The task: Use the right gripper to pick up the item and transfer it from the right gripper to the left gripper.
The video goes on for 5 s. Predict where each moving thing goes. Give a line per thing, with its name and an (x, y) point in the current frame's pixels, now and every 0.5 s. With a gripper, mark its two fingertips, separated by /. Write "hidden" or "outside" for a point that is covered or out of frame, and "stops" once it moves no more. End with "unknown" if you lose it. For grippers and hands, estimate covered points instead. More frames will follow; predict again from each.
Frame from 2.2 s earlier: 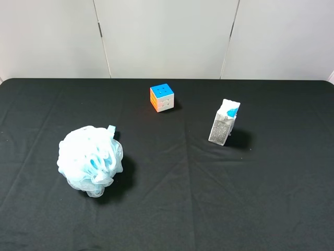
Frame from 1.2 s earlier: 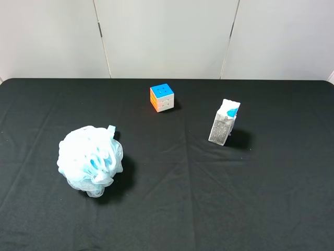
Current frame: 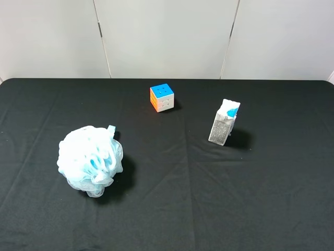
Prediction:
right gripper: outside outside outside outside (281, 54)/(333, 59) (240, 70)/(290, 71) (214, 86)/(261, 87) (209, 101)/(253, 105) (204, 115)/(246, 123) (202, 121)/(242, 128) (204, 122)/(242, 129)

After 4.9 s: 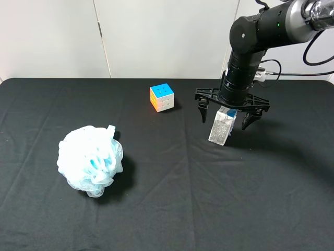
white and blue milk carton: (224, 122) (224, 124) (223, 120) (232, 104) (237, 89) (211, 97) (176, 112) (154, 134) (158, 122) (153, 110) (143, 101)
right gripper: (204, 122)/(243, 129) (211, 124)/(234, 128) (213, 120)/(230, 124) (221, 104)/(241, 106) (226, 92)/(245, 89) (203, 104)/(218, 96) (172, 123)/(184, 109) (155, 150)/(162, 130) (162, 139)/(165, 118) (157, 127)/(160, 106) (147, 119)/(151, 97)

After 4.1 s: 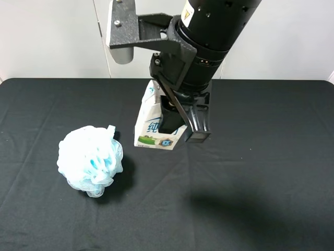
white and blue milk carton: (161, 117) (151, 108) (140, 99) (130, 90) (120, 87) (111, 84) (109, 81) (108, 78) (108, 75) (111, 74) (112, 75)
right gripper: (165, 133)/(168, 113) (155, 125)/(158, 104) (144, 117)/(149, 95) (134, 110)/(140, 86) (124, 108)/(130, 83) (117, 107)/(123, 81) (113, 105)/(119, 79) (110, 102)/(117, 76) (108, 100)/(115, 73) (100, 103)/(97, 47) (115, 108)/(104, 39)
left gripper: outside outside outside (0, 193)/(7, 144) (39, 171)/(44, 122) (84, 148)/(77, 100) (99, 137)/(89, 95) (102, 131)/(93, 95) (106, 125)/(97, 96) stops

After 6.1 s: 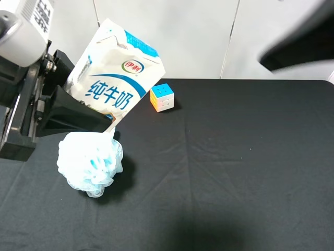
white and blue milk carton: (112, 75) (112, 75) (112, 75) (112, 75) (112, 75) (99, 72) (84, 71) (64, 75) (52, 76) (64, 81) (83, 84)
left gripper: (108, 127)/(100, 97) (108, 127)/(100, 97) (108, 127)/(100, 97) (108, 127)/(100, 97) (108, 127)/(100, 97) (97, 118)/(88, 93) (84, 111)/(75, 92) (64, 107)/(55, 91) (54, 99)/(44, 87) (65, 101)/(55, 90) (80, 101)/(73, 92)

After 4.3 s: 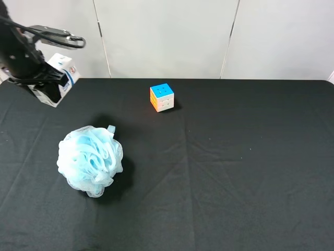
white and blue milk carton: (55, 80) (75, 83) (90, 89) (101, 96) (100, 100) stops
left gripper: (58, 100)/(48, 89) (74, 101)/(65, 91) (85, 104)/(77, 93) (94, 109)/(84, 96) (96, 108)/(80, 89) (89, 79)/(71, 66) (61, 50)/(18, 37) outside outside outside outside

